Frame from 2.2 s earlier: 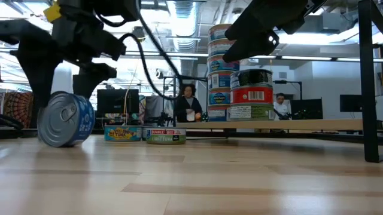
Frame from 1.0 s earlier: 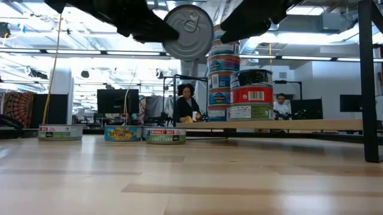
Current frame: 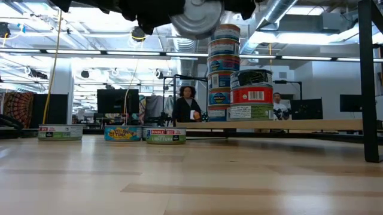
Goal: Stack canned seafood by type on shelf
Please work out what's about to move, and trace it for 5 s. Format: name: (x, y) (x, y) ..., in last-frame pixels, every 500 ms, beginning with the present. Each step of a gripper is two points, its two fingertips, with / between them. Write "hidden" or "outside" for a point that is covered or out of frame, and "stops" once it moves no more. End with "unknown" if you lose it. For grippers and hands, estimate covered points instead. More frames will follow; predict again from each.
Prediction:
dark blue pull-tab can: (197, 14) (216, 28) (234, 43) (247, 54) (251, 59) (252, 62) stops
robot's left gripper: (187, 17)/(185, 7) (175, 7)/outside (151, 45)/(146, 41) (146, 32)/(140, 28) (144, 26)/(137, 18) (146, 22)/(138, 13) (131, 38)/(117, 30) (113, 82)/(102, 80) (103, 94)/(92, 91) (97, 101)/(85, 98) (97, 100)/(85, 97)
robot's right gripper: outside/(200, 6) (221, 1)/(222, 12) (245, 16)/(247, 28) (243, 43)/(245, 55) (251, 52)/(254, 67) (253, 58)/(260, 77) (270, 48)/(275, 66) outside/(259, 12) outside outside (174, 4)/(180, 19)

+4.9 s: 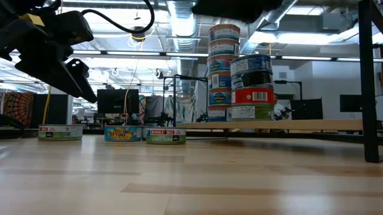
green Bumble Bee tuna can: (166, 136) (166, 136) (166, 136) (166, 136) (166, 136) (163, 132) (156, 123) (159, 135) (159, 139) (155, 134) (150, 127)
robot's left gripper: (96, 101)/(84, 98) (95, 101)/(80, 101) (100, 90)/(80, 88) (133, 99)/(116, 112) (156, 116)/(143, 130) (154, 139)/(150, 144) (123, 147)/(123, 147) (103, 119)/(102, 119) (142, 118)/(132, 125) (112, 149)/(105, 153) (78, 132)/(72, 134)
robot's right gripper: outside/(191, 12) (161, 11)/(172, 25) outside/(176, 7) outside/(186, 4) outside outside outside outside outside outside outside

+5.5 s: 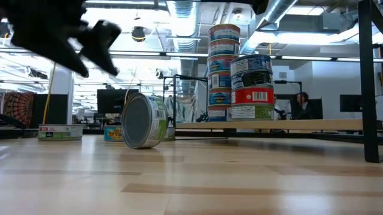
green Bumble Bee tuna can: (144, 121) (144, 121) (140, 120) (134, 120) (131, 119) (137, 119) (135, 119) (127, 119) (119, 119) (121, 119) (132, 91)
robot's left gripper: (114, 80)/(92, 81) (150, 90)/(124, 93) (152, 94)/(125, 90) (138, 113)/(106, 108) (126, 121)/(94, 114) (138, 117)/(117, 114) (154, 108)/(133, 108) (147, 91)/(128, 91) (126, 49)/(105, 39) (110, 59)/(89, 52) (110, 58)/(88, 49)
robot's right gripper: outside outside outside outside/(229, 1) outside/(219, 25) (202, 66)/(210, 75) (172, 63)/(185, 74) (165, 65)/(178, 76) (129, 88)/(149, 93) (112, 113)/(131, 115) (129, 85)/(136, 90)

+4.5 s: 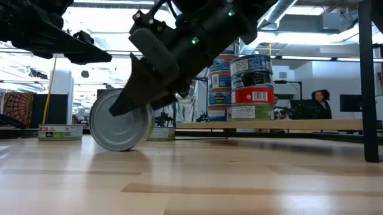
green Bumble Bee tuna can: (121, 119) (132, 91) (171, 73) (210, 55) (241, 43) (259, 41) (277, 38) (294, 47) (304, 69) (308, 87) (312, 97)
robot's left gripper: (110, 59)/(89, 52) (110, 58)/(88, 49) (118, 57)/(107, 44) (127, 55)/(117, 39) (129, 44)/(119, 19) (132, 32)/(125, 11) (138, 8)/outside (146, 39)/(141, 19) stops
robot's right gripper: (112, 113)/(131, 115) (129, 85)/(136, 90) (162, 40)/(166, 48) (203, 37)/(202, 49) (253, 21)/(248, 38) (272, 13)/(265, 31) (276, 17)/(268, 34) (289, 32)/(281, 47) (297, 63)/(292, 74) (300, 77)/(297, 89) (303, 83)/(301, 98)

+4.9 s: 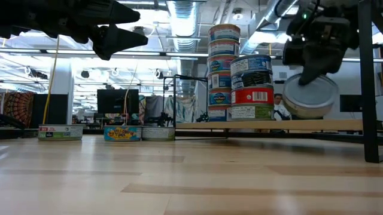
green Bumble Bee tuna can: (310, 96) (319, 102) (319, 110) stops
turquoise yellowfin tuna can: (123, 133) (123, 133) (123, 133) (123, 133) (123, 133) (123, 133) (123, 133) (121, 131) (122, 123) (141, 133) (139, 136)
robot's left gripper: (147, 41)/(141, 21) (150, 34)/(143, 13) (156, 36)/(155, 18) (155, 54)/(157, 43) (128, 72)/(127, 64) (109, 96)/(110, 97) (116, 113)/(107, 128) (112, 130)/(106, 139) (102, 140)/(101, 141) (82, 134)/(82, 134) (121, 103)/(121, 103)
robot's right gripper: (298, 82)/(296, 95) (306, 91)/(306, 109) (303, 99)/(307, 124) (299, 88)/(304, 111) (299, 49)/(296, 75) outside/(272, 9) outside outside outside outside outside

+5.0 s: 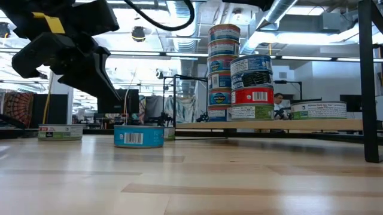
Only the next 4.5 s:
turquoise yellowfin tuna can: (139, 136) (139, 136) (138, 136) (133, 136) (124, 136) (115, 136) (106, 136) (104, 136) (107, 133) (100, 125)
robot's left gripper: (121, 103)/(121, 103) (124, 97)/(123, 99) (128, 116)/(127, 117) (117, 122)/(115, 125) (105, 123)/(101, 127) (90, 124)/(88, 128) (89, 111)/(85, 116) (85, 122)/(71, 133) (91, 131)/(83, 140) (70, 148)/(70, 148)
robot's right gripper: outside outside/(220, 0) outside/(224, 4) stops

